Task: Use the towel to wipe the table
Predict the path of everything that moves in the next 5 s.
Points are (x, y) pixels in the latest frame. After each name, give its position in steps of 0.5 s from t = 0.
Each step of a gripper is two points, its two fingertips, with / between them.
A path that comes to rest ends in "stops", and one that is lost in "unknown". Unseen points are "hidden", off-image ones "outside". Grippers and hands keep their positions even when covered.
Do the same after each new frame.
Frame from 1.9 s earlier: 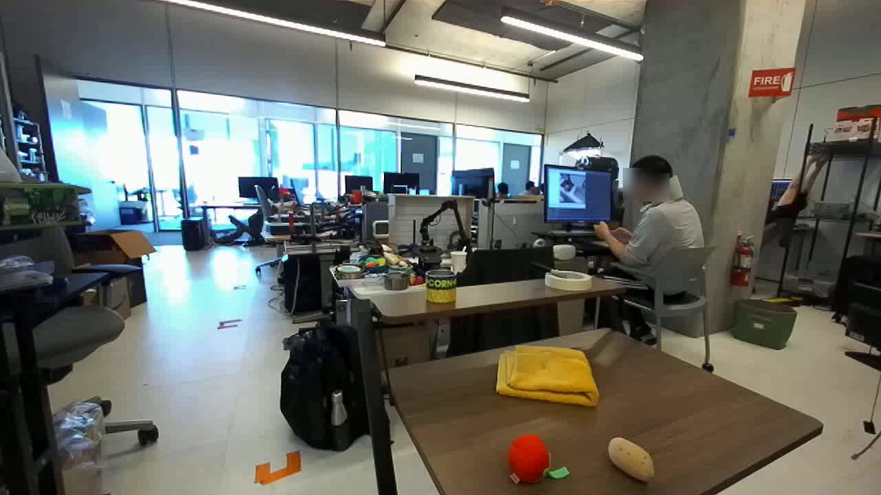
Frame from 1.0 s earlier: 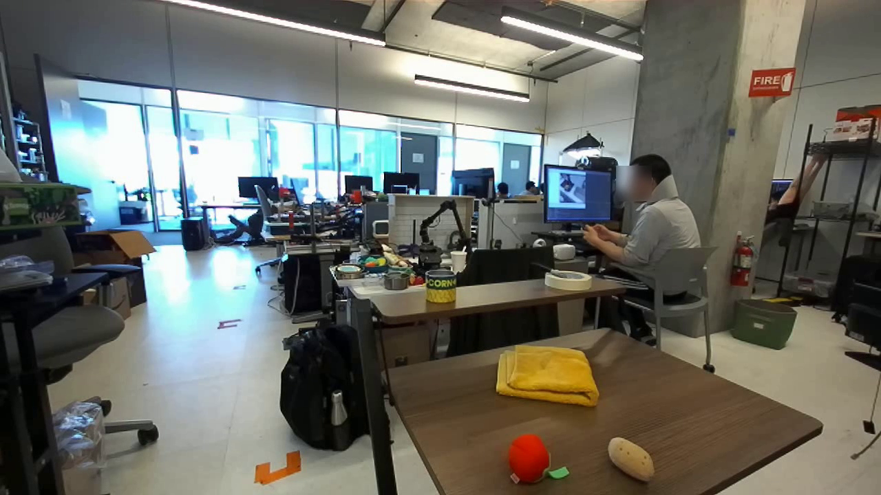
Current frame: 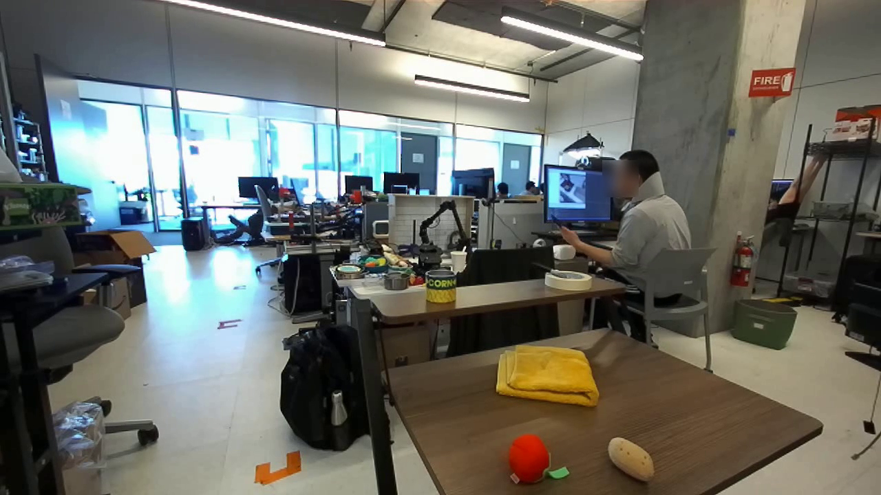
gripper: outside (846, 187)/(809, 182) (793, 256)/(748, 258) (771, 264)/(721, 263) (679, 275)/(630, 270) (655, 280)/(606, 274) (655, 279)/(606, 273) (655, 279)/(606, 273) (654, 274)/(607, 272) (629, 273)/(587, 275) (611, 289)/(569, 291)

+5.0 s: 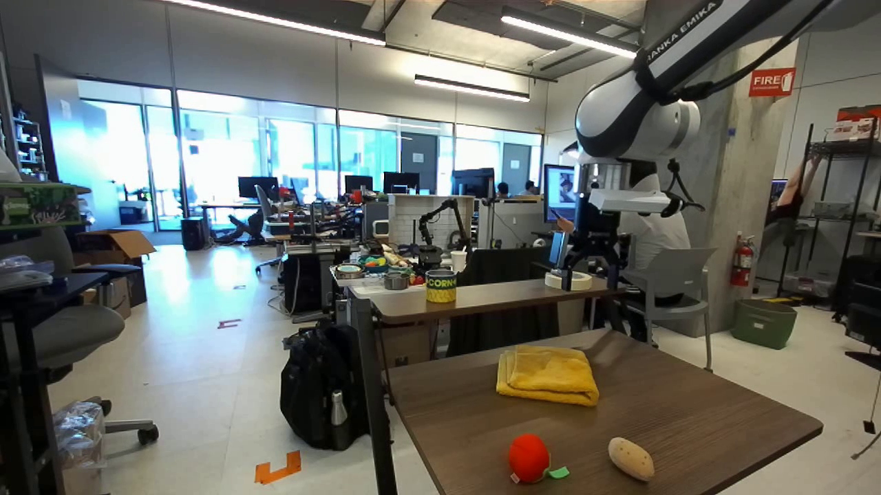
yellow towel: (548, 375) (548, 375) (548, 375) (548, 375) (548, 375) (548, 376) (548, 376) (560, 375) (622, 368) (633, 372) (611, 385)
gripper: (611, 289)/(569, 291) (609, 293)/(566, 295) (602, 335)/(556, 339) (592, 368)/(546, 373) (584, 359)/(540, 360) (585, 362)/(541, 363) (583, 372)/(538, 373) (586, 379)/(540, 378) (654, 383)/(608, 377) (670, 386)/(622, 381) (643, 396)/(598, 402)

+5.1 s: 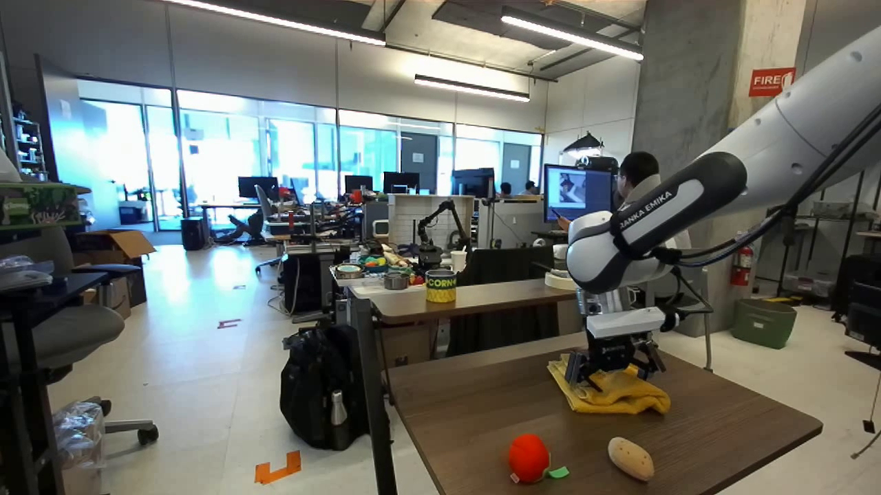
yellow towel: (608, 386) (660, 400) (710, 403) (659, 417) (621, 405) (603, 396) (615, 395) (602, 397) (595, 398) (600, 395) (586, 398)
beige toy potato: (630, 458) (630, 458) (630, 458) (630, 458) (622, 462) (614, 465) stops
gripper: (644, 399)/(599, 407) (701, 408)/(652, 421) (752, 410)/(696, 418) (702, 425)/(645, 431) (626, 415)/(569, 413) (638, 399)/(587, 390) (650, 401)/(600, 391) (635, 404)/(582, 402) (623, 400)/(574, 407) (633, 396)/(587, 406) (622, 395)/(576, 402)

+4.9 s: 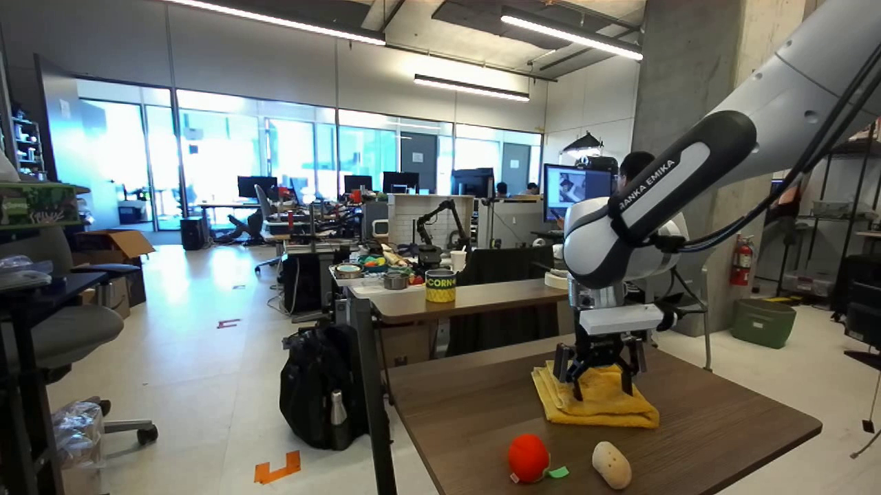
yellow towel: (593, 395) (540, 414) (553, 401) (576, 399) (558, 407) (498, 429) (559, 397) (610, 380) stops
red plush tomato: (529, 458) (529, 458) (529, 458) (529, 458) (529, 458) (507, 477) (504, 485) stops
gripper: (627, 395)/(581, 403) (561, 413)/(512, 426) (575, 403)/(527, 412) (604, 406)/(553, 409) (592, 406)/(542, 412) (511, 436)/(453, 452) (572, 394)/(523, 401) (635, 378)/(587, 380) (618, 371)/(571, 373) (561, 341)/(517, 338) (530, 389)/(482, 390)

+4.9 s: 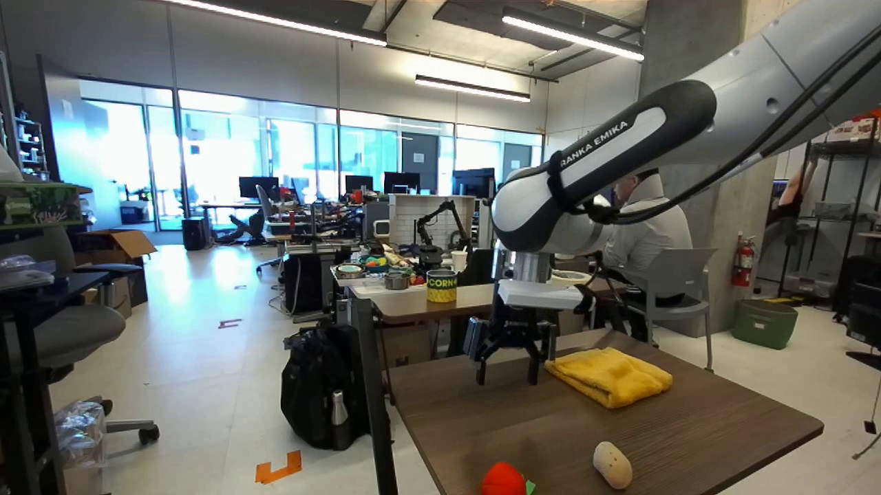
red plush tomato: (505, 485) (505, 485) (505, 485) (505, 485) (505, 485) (505, 485) (505, 485) (427, 421) hidden hidden hidden
gripper: (531, 383)/(483, 384) (533, 387)/(485, 389) (524, 418)/(477, 433) (473, 427)/(426, 463) (494, 422)/(455, 467) (529, 434)/(510, 484) (520, 490)/outside (496, 494)/outside (473, 399)/(473, 399) (510, 391)/(499, 394) (584, 377)/(557, 391)

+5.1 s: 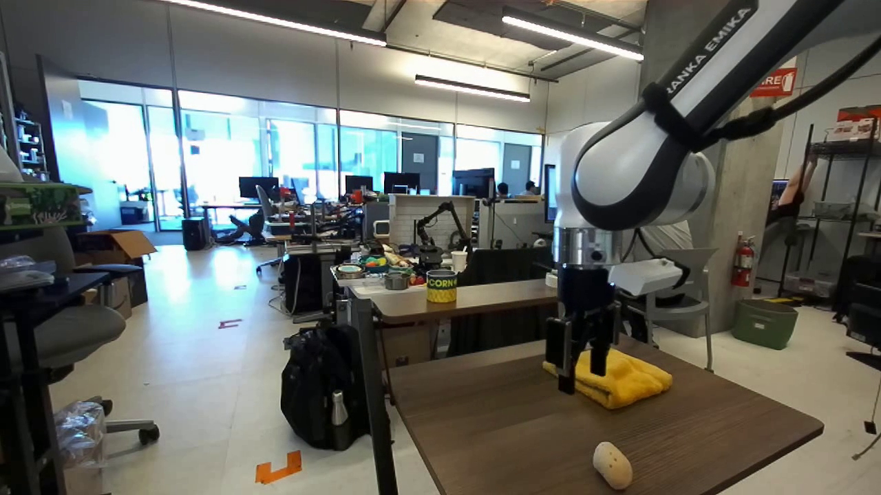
beige toy potato: (613, 465) (613, 465) (613, 465) (607, 468) (602, 470) (602, 470) (601, 471) (598, 471) (588, 466) (531, 407) (491, 367)
gripper: (597, 374)/(569, 391) (613, 404)/(580, 431) (604, 460)/(565, 485) (584, 470)/(564, 480) (568, 461)/(564, 462) (594, 425)/(568, 439) (628, 428)/(599, 457) (626, 455)/(608, 484) (610, 471)/(604, 481) (536, 415)/(531, 417) (498, 368)/(492, 369)

